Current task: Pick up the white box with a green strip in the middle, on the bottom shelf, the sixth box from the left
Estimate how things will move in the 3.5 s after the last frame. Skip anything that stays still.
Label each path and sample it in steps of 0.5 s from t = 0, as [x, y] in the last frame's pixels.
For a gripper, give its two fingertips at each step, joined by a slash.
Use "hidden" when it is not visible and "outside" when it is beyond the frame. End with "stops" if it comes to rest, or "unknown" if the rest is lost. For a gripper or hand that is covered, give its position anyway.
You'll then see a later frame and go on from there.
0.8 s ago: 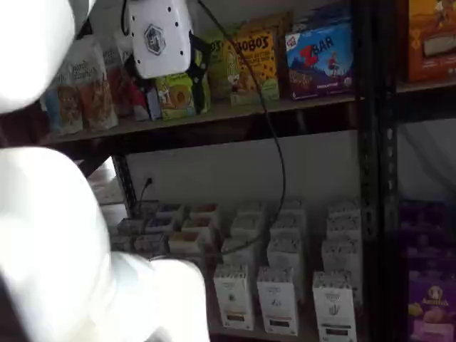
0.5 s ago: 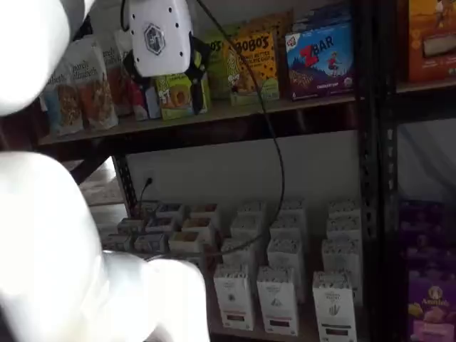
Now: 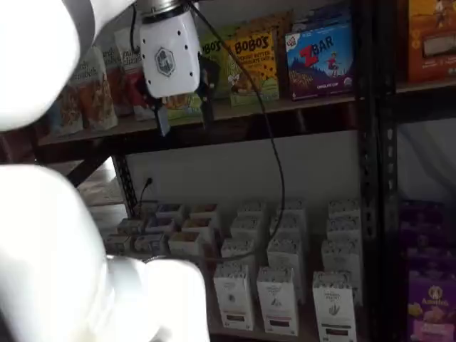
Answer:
gripper: [166, 128]/[206, 123] [190, 177]/[228, 171] [213, 219]/[249, 215] [224, 245]/[259, 244] [236, 277]/[270, 276] [246, 290]/[278, 289] [262, 298]/[293, 296] [276, 295]/[306, 293]

